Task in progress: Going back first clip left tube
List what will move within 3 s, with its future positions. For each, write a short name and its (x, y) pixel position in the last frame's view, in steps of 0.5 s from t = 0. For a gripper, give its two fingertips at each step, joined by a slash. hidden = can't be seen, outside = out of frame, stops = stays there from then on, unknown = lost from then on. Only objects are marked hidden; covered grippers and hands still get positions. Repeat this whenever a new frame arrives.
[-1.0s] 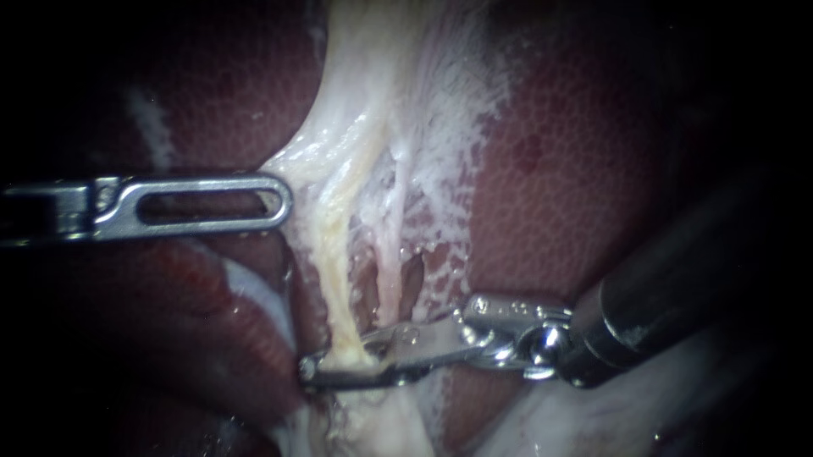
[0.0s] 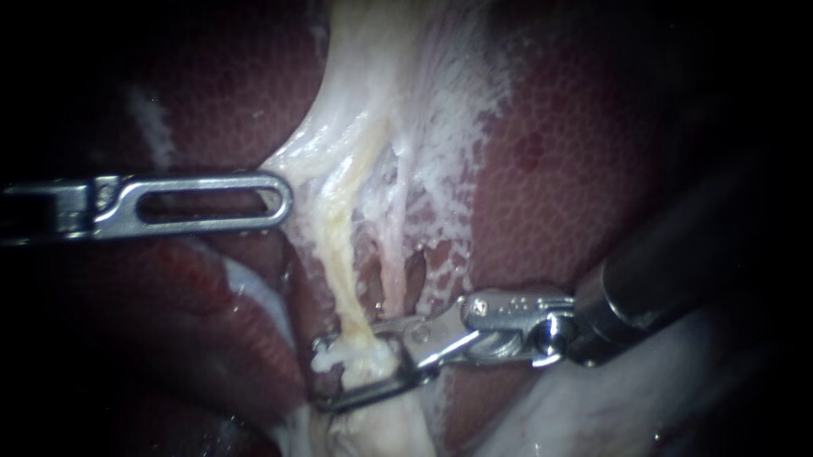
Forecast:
left gripper: (292, 201)/(282, 198) (292, 201)/(282, 198) (291, 200)/(281, 197) (290, 199)/(280, 197) (298, 202)/(288, 199) (309, 205)/(300, 202) (318, 208)/(309, 204)
right gripper: (319, 343)/(318, 405) (324, 319)/(336, 396) (368, 303)/(380, 385) (440, 252)/(450, 344) (468, 233)/(478, 328) (484, 225)/(495, 320) (497, 218)/(508, 314)

